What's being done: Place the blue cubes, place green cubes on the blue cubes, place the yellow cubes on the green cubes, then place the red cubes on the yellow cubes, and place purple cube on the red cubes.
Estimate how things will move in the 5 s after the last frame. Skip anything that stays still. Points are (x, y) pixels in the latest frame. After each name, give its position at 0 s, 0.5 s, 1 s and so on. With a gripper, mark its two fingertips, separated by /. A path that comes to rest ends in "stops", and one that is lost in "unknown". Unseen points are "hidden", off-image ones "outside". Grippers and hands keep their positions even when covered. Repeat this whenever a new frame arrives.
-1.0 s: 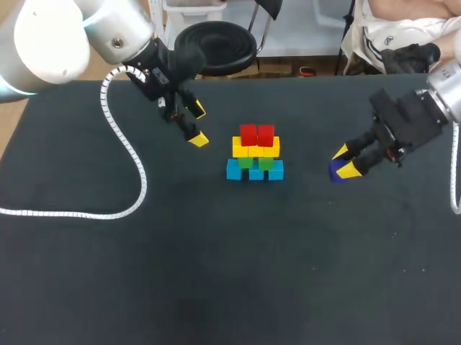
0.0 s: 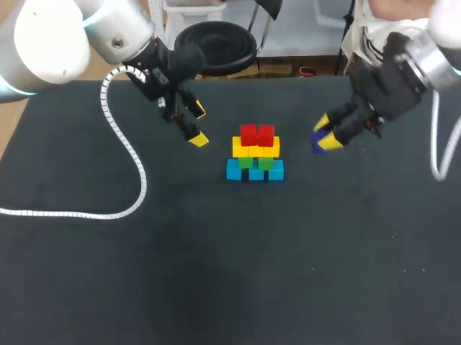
purple cube: (321, 142) (298, 112) (292, 112) (292, 112) (289, 113) (278, 120) (267, 123) (263, 123) (261, 123) stops
robot's right gripper: (321, 144)/(317, 133) (297, 115)/(294, 104) (292, 115)/(289, 104) (292, 115)/(288, 104) (293, 116)/(291, 106) (276, 128)/(276, 116) (267, 127)/(266, 116) (260, 123)/(260, 112) (260, 128)/(260, 117) stops

